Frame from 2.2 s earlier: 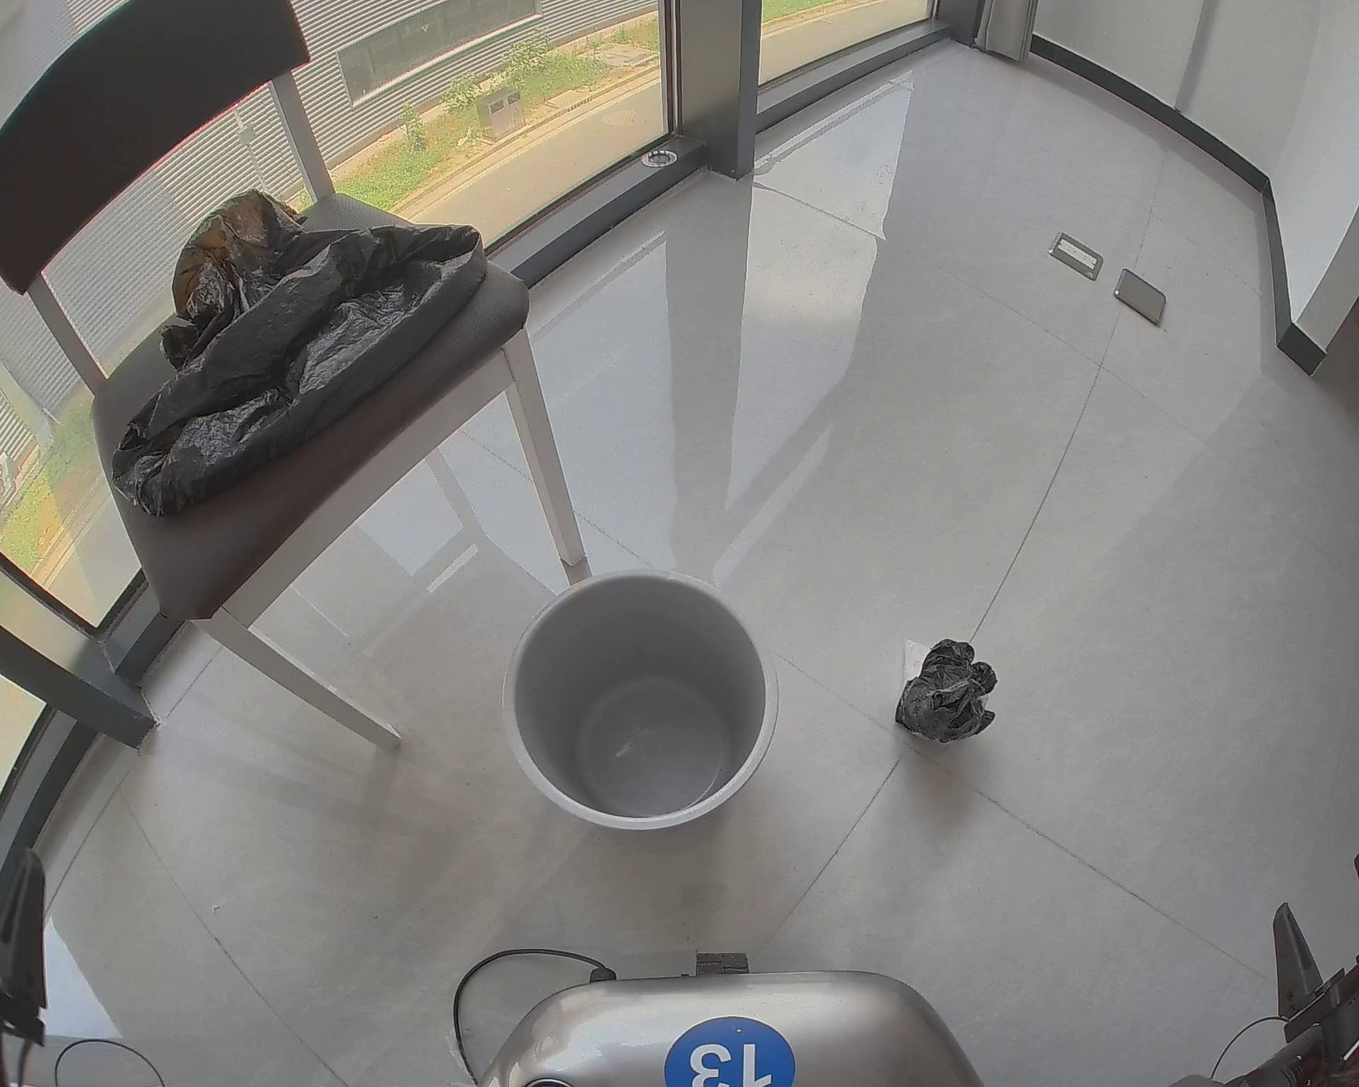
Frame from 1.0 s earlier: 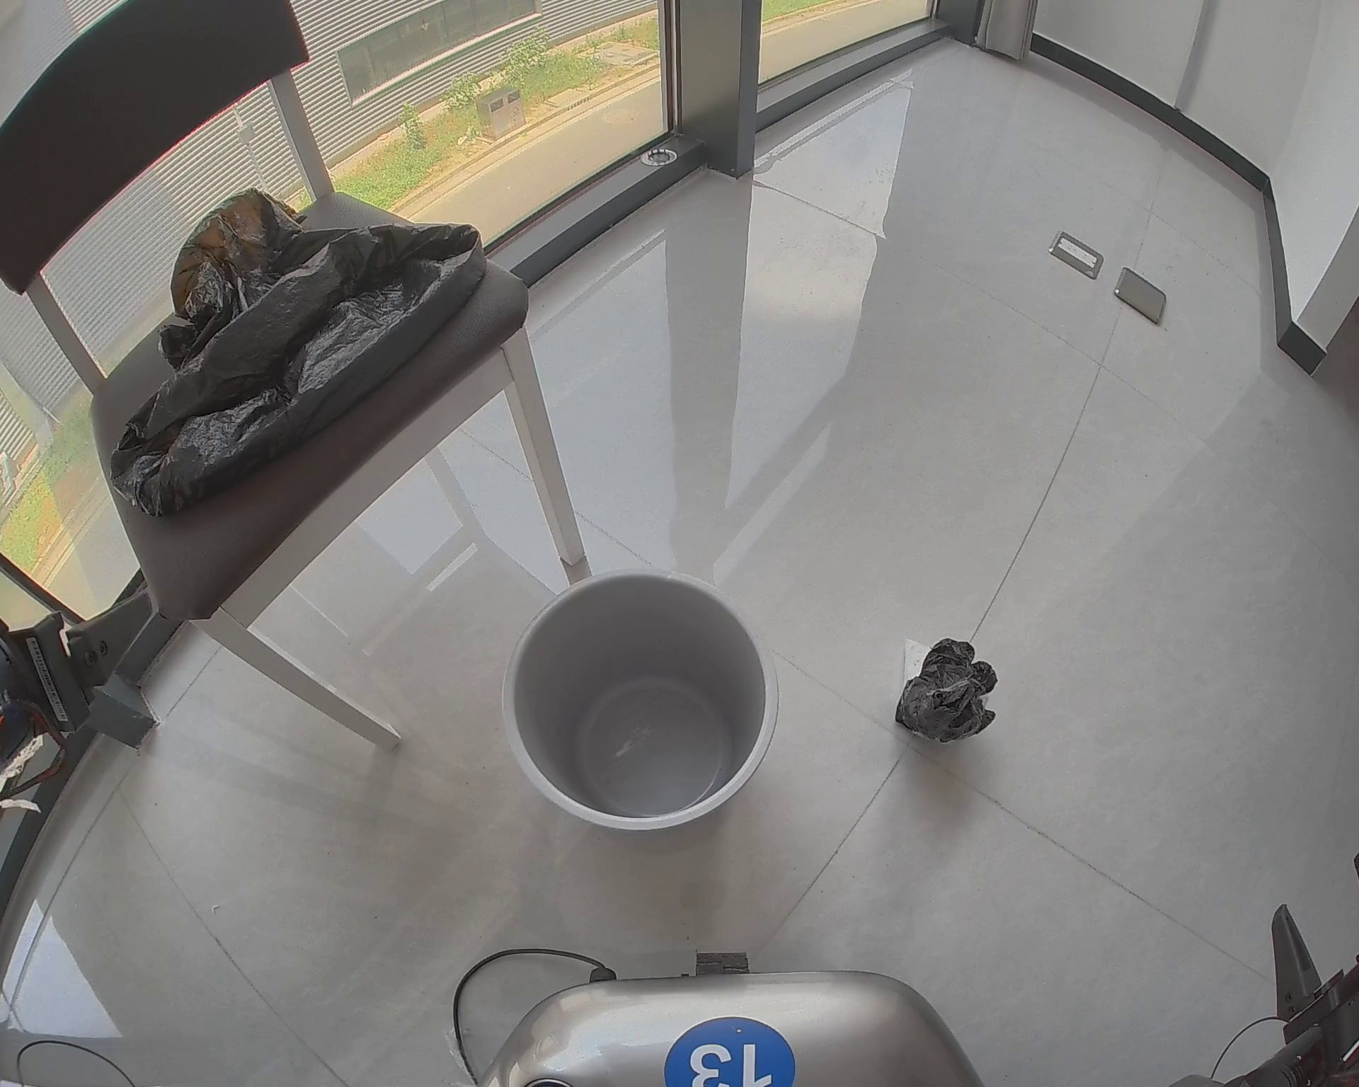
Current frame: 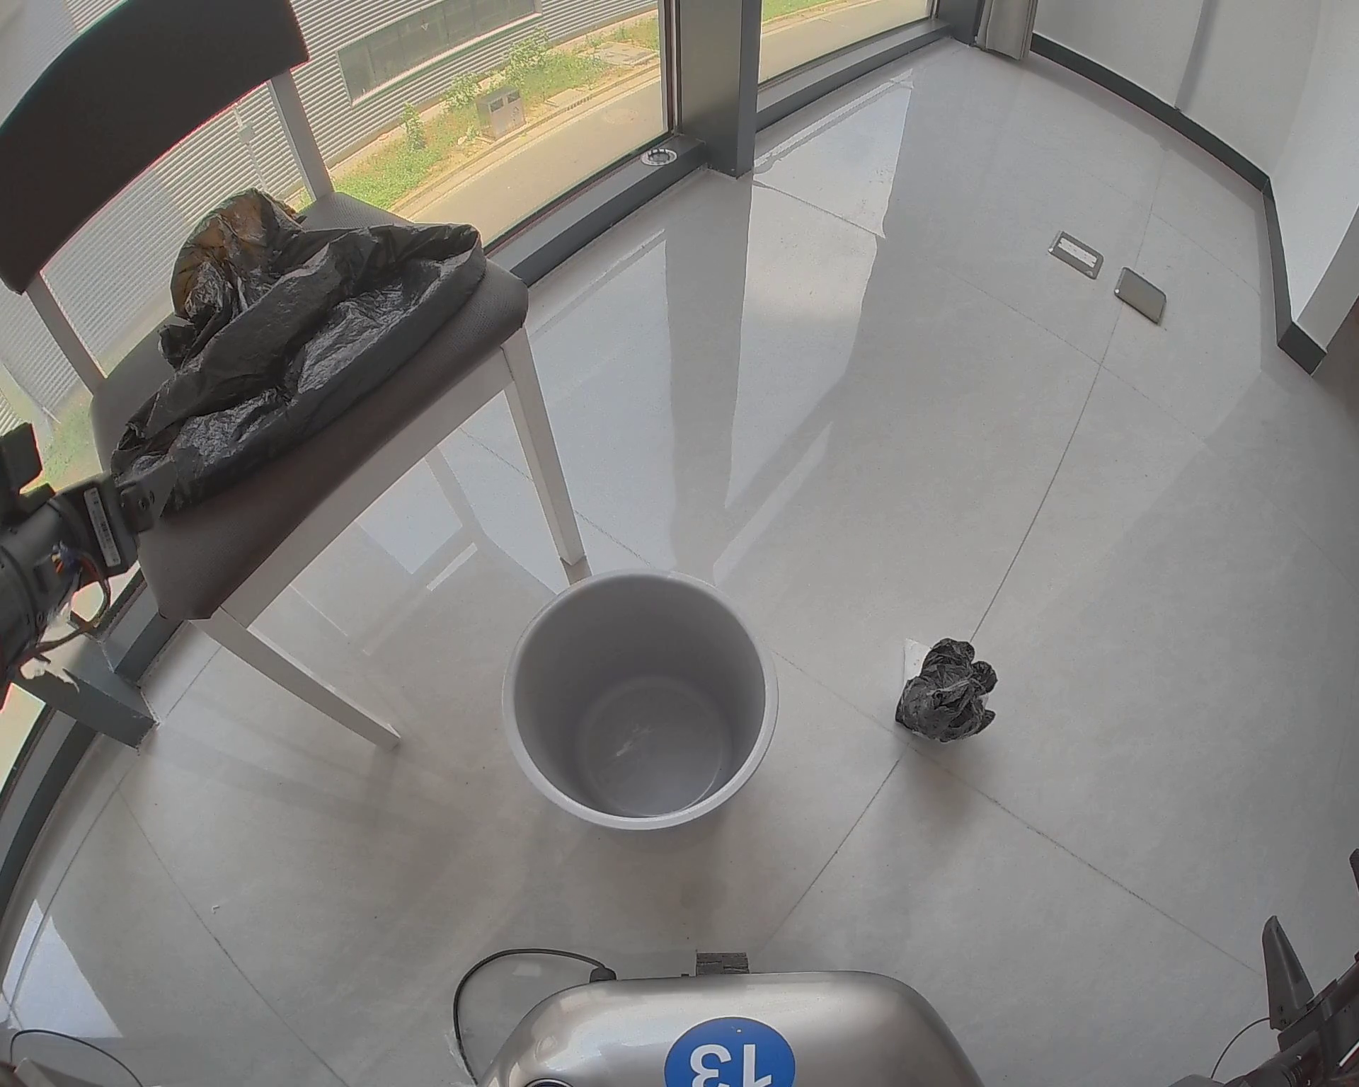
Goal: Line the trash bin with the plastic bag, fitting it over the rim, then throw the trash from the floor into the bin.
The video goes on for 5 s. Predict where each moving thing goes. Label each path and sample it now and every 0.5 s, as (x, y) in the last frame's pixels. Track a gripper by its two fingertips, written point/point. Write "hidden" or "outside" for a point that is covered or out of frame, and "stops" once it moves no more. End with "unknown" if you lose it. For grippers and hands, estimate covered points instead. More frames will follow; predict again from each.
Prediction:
black plastic bin liner: (289, 344) (289, 344) (290, 344) (291, 344) (292, 344) (293, 344) (295, 344) (304, 349) (319, 354) (343, 366) (370, 381)
robot's left gripper: (74, 508)/(173, 475) (89, 487)/(186, 452) (81, 466)/(174, 427) (86, 476)/(177, 439) (93, 472)/(183, 436) (116, 458)/(171, 436) (142, 446)/(146, 444) (161, 461)/(165, 460) (186, 444)/(190, 443) (195, 445)/(200, 444) (223, 423)/(227, 422)

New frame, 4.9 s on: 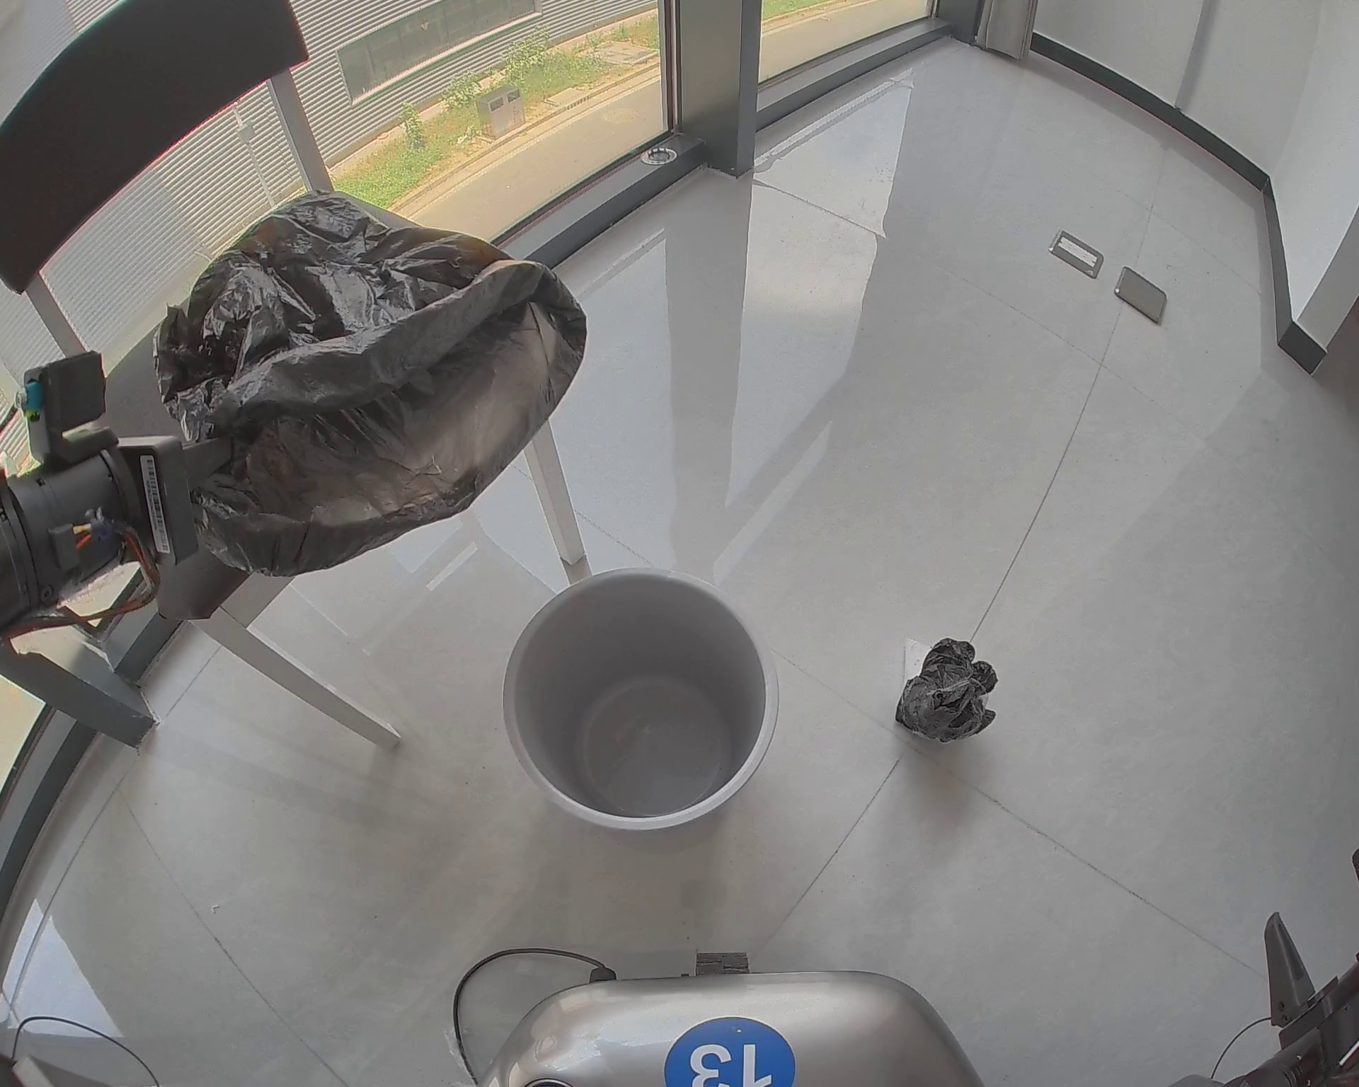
black plastic bin liner: (365, 382) (379, 376) (421, 393) (471, 431) (505, 473) (537, 434) (544, 323) (611, 288) (679, 253) (733, 267) (771, 288)
robot's left gripper: (226, 448)/(231, 449) (232, 341)/(237, 340) (294, 246)/(299, 246) (358, 287)/(363, 288) (415, 305)/(420, 308) (432, 280)/(437, 282) (518, 121)/(525, 121) (605, 33)/(612, 32) outside outside outside
robot's right gripper: (1276, 915)/(1354, 858) (1351, 843)/outside (1265, 862)/(1317, 779) (1229, 902)/(1289, 810) (1230, 901)/(1290, 807) (1240, 884)/(1298, 790) (1230, 828)/(1285, 725) (1141, 787)/(1200, 672) (1017, 717)/(1088, 596) (844, 557)/(939, 464) (733, 585)/(837, 502)

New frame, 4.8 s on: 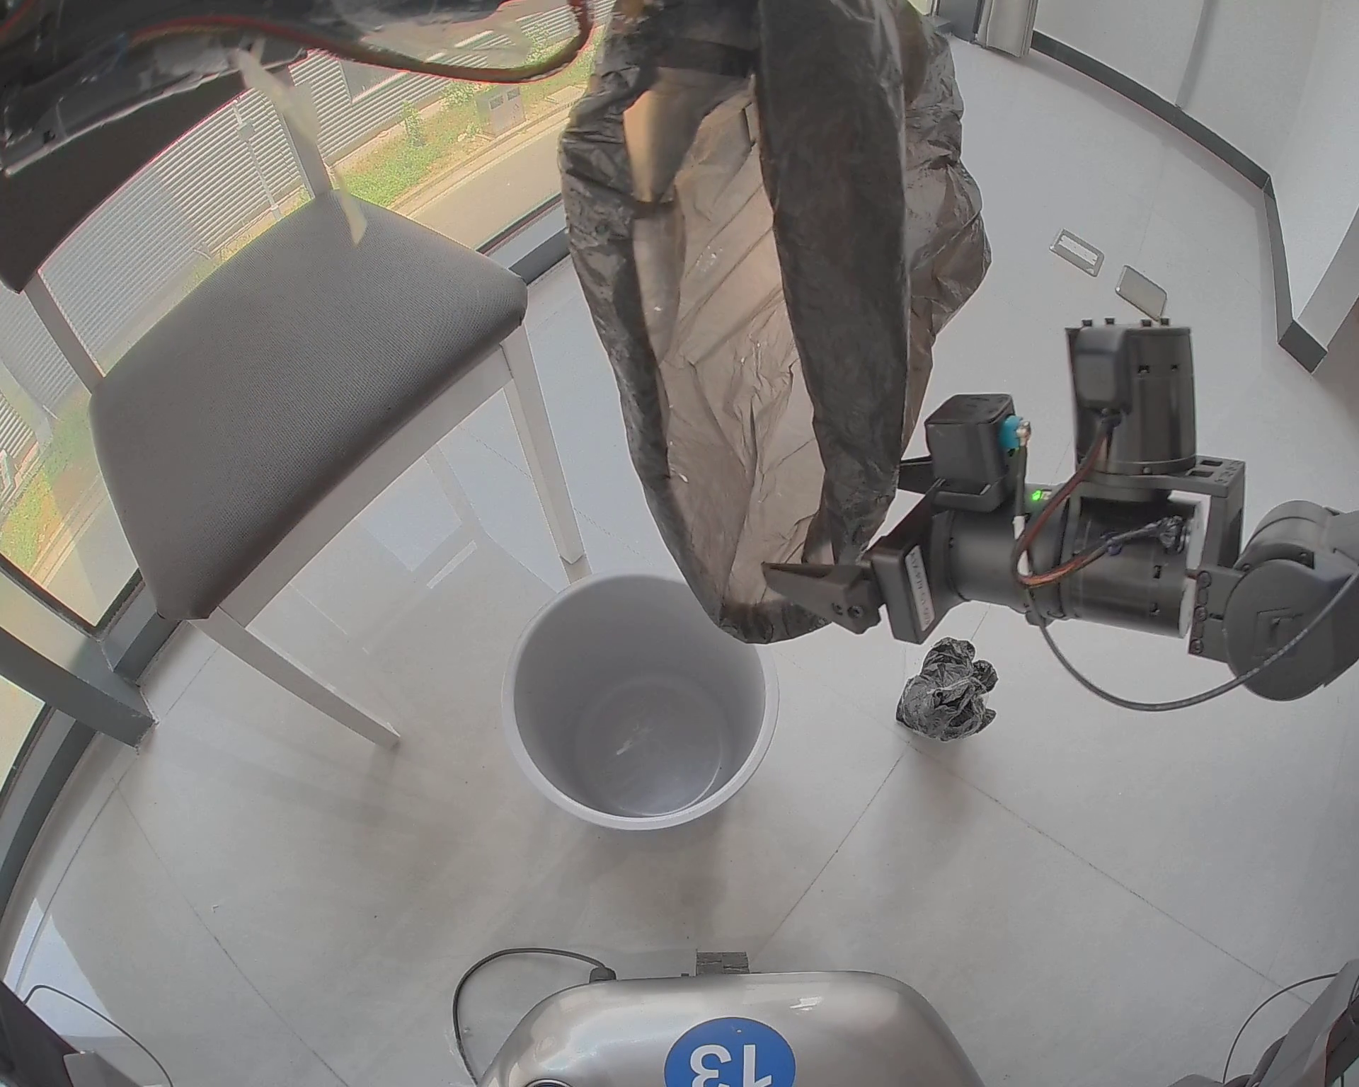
black plastic bin liner: (773, 284) (769, 293) (779, 284) (764, 385) (749, 486) (756, 442) (696, 520) (569, 747) (577, 754) (610, 770) (686, 801)
robot's left gripper: outside outside (834, 10)/(845, 10) (701, 417)/(710, 420) (702, 475)/(710, 478) (711, 255)/(720, 256) (586, 412)/(595, 414) (367, 653)/(374, 659) (331, 679)/(337, 685) (518, 677)/(526, 682) (586, 681)/(593, 685)
robot's right gripper: (767, 574)/(868, 486) (733, 574)/(835, 497) (792, 530)/(797, 526) (843, 557)/(849, 552) (869, 567)/(875, 562) (868, 556)/(873, 552) (854, 588)/(859, 583) (748, 840)/(753, 833) (671, 861)/(676, 856) (734, 859)/(738, 855) (822, 909)/(826, 905)

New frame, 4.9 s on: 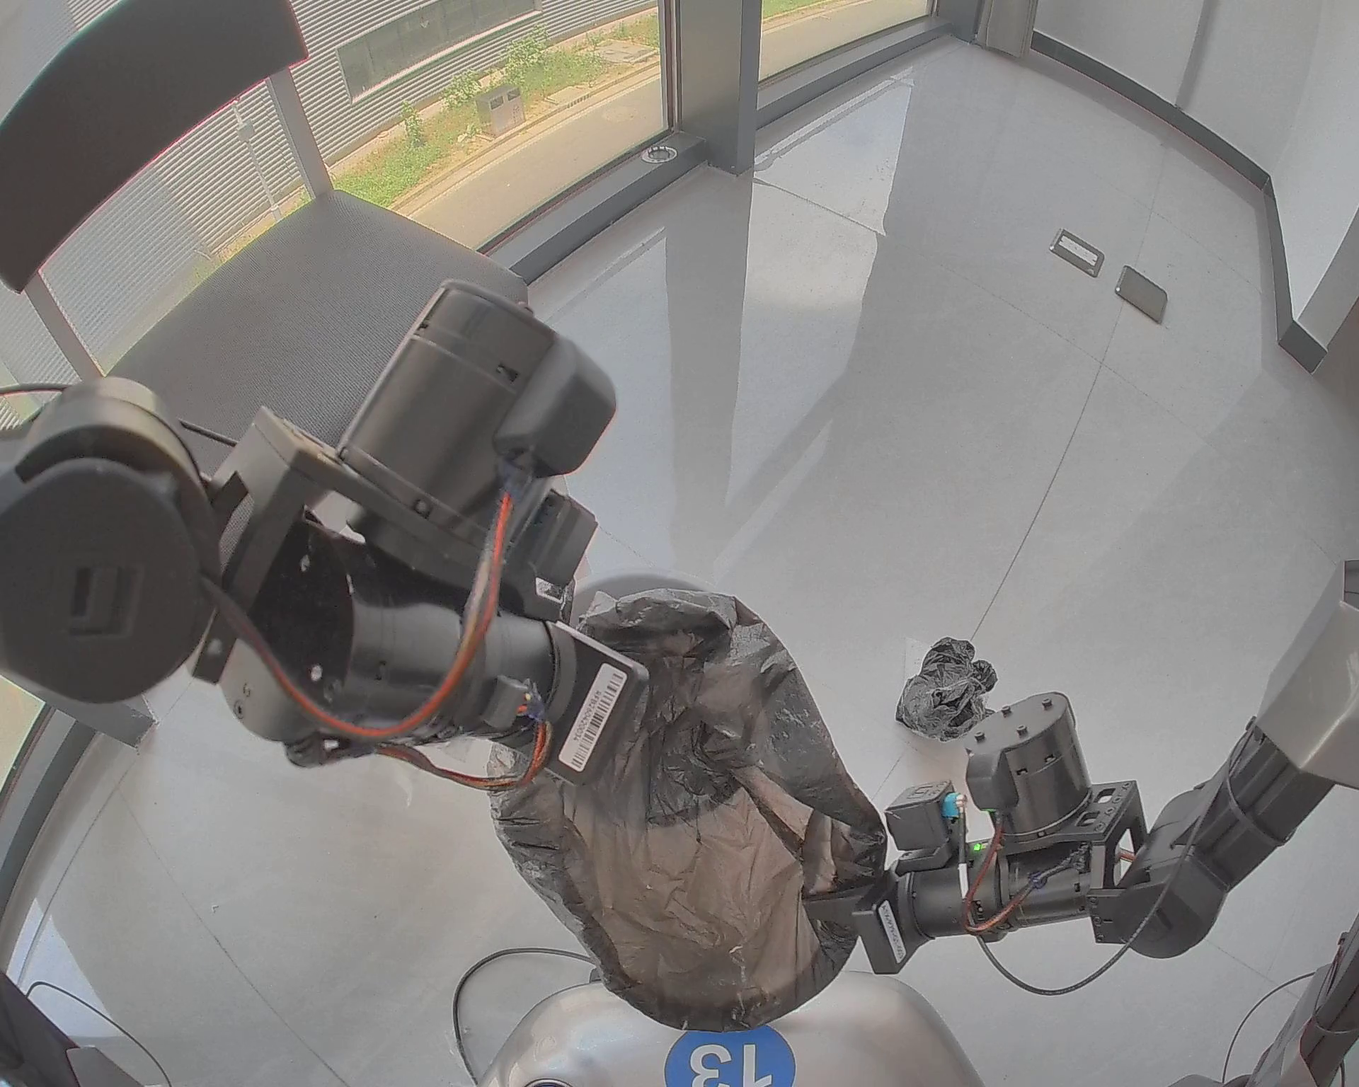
black plastic bin liner: (684, 805) (694, 786) (669, 711) (656, 673) (651, 676) (646, 679) (644, 675) (641, 679) stops
robot's left gripper: (585, 679)/(591, 683) (567, 656)/(573, 659) (521, 605)/(526, 606) (512, 568)/(517, 569) (472, 598)/(477, 599) (484, 589)/(489, 590) (478, 584)/(483, 584) (442, 579)/(488, 584) (396, 569)/(509, 582) (383, 590)/(498, 606) (387, 589)/(502, 605)
robot's right gripper: (808, 908)/(812, 905) (826, 864)/(830, 860) (797, 737)/(802, 734) (775, 694)/(780, 692) (739, 676)/(743, 674) (749, 675)/(753, 673) (765, 663)/(769, 662) (764, 666)/(775, 662) (725, 673)/(808, 641) (731, 683)/(813, 653) (726, 630)/(802, 644)

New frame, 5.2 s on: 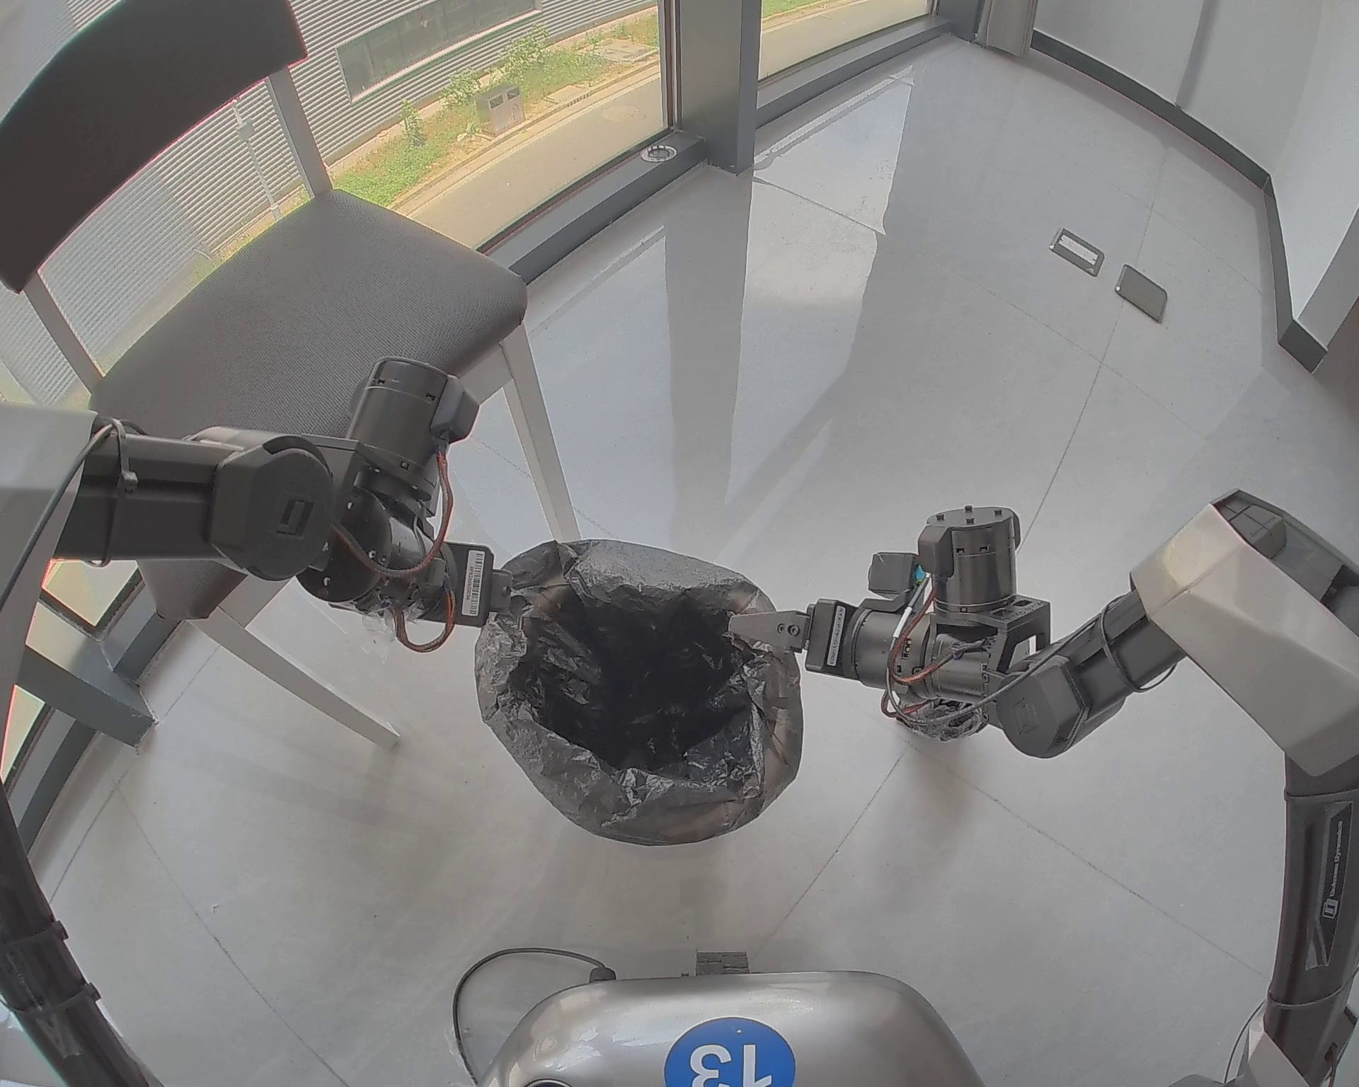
robot's left gripper: (387, 589)/(503, 604) (384, 587)/(500, 602) (380, 582)/(497, 596) (379, 590)/(497, 608) (421, 542)/(530, 598) (475, 543)/(555, 633) (543, 537)/(601, 641) (586, 553)/(640, 656) (620, 569)/(666, 657) (641, 601)/(644, 606) (623, 546)/(626, 551)
robot's right gripper: (735, 626)/(805, 648) (749, 639)/(781, 652) (769, 655)/(772, 657) (798, 630)/(809, 632) (816, 691)/(889, 651) (875, 729)/(946, 674) (882, 704)/(951, 661) (886, 694)/(955, 655) stops

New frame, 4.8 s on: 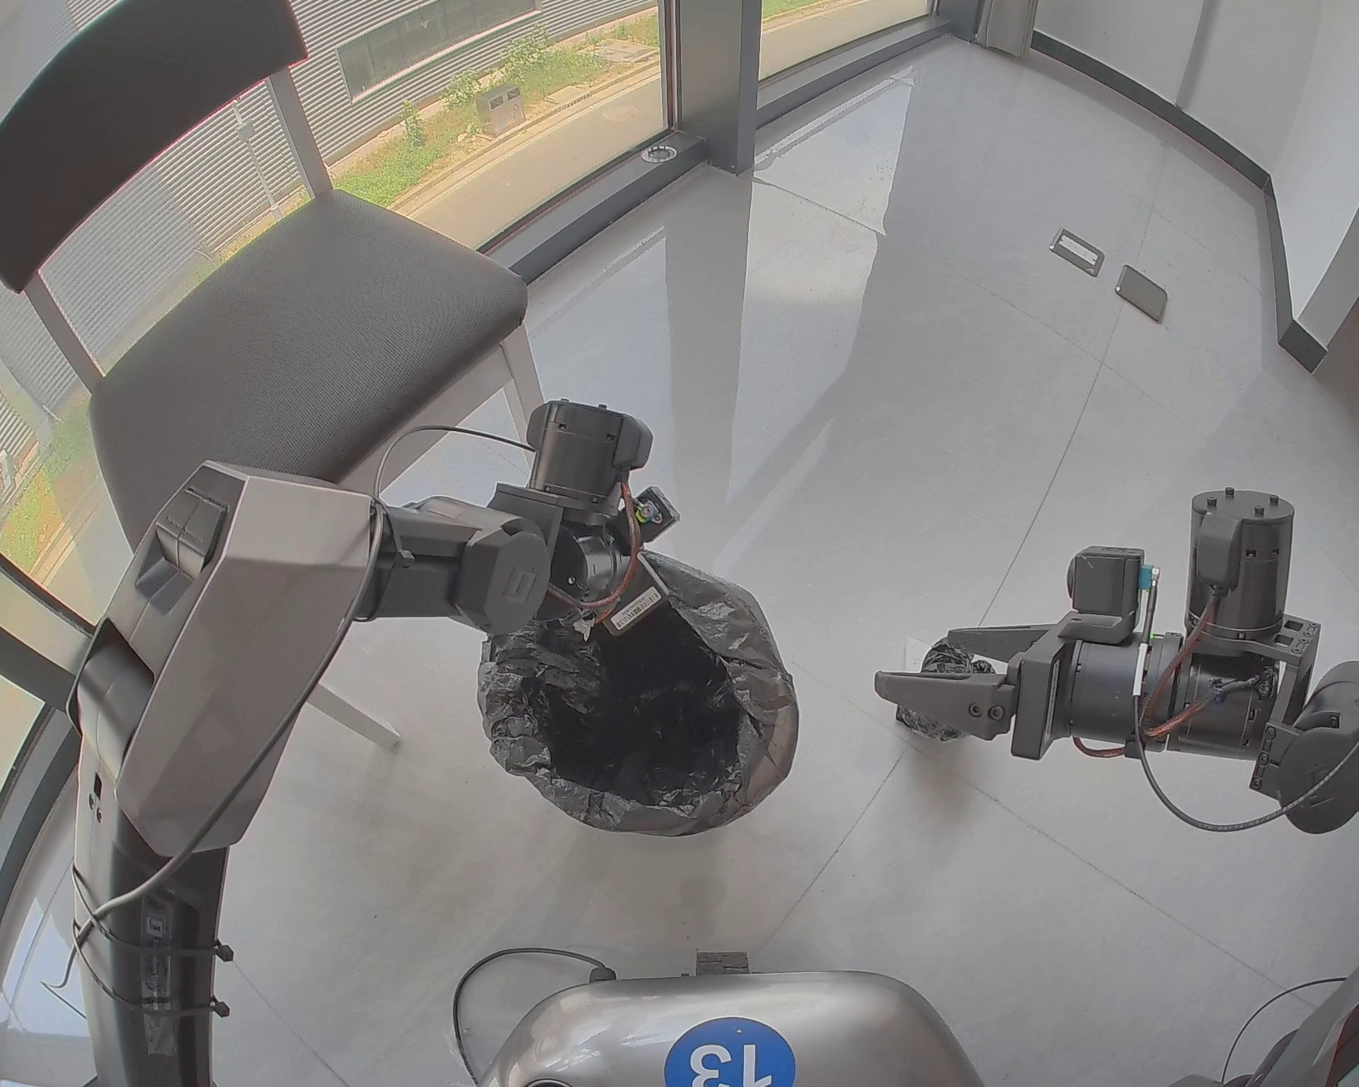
robot's left gripper: (628, 554)/(631, 558) (620, 540)/(631, 553) (565, 504)/(641, 582) (455, 549)/(539, 628) (445, 554)/(530, 625) (443, 552)/(524, 622) (478, 562)/(564, 636) (497, 595)/(579, 672) (514, 604)/(585, 685) (491, 593)/(562, 670) (494, 581)/(566, 660)
robot's right gripper: (882, 684)/(951, 646) (881, 690)/(950, 651) (883, 690)/(952, 651) (881, 699)/(949, 657) (877, 704)/(947, 660) (882, 712)/(950, 666) (884, 710)/(953, 664) (885, 715)/(954, 669) (888, 717)/(956, 671) (891, 723)/(959, 677) (906, 731)/(974, 685)

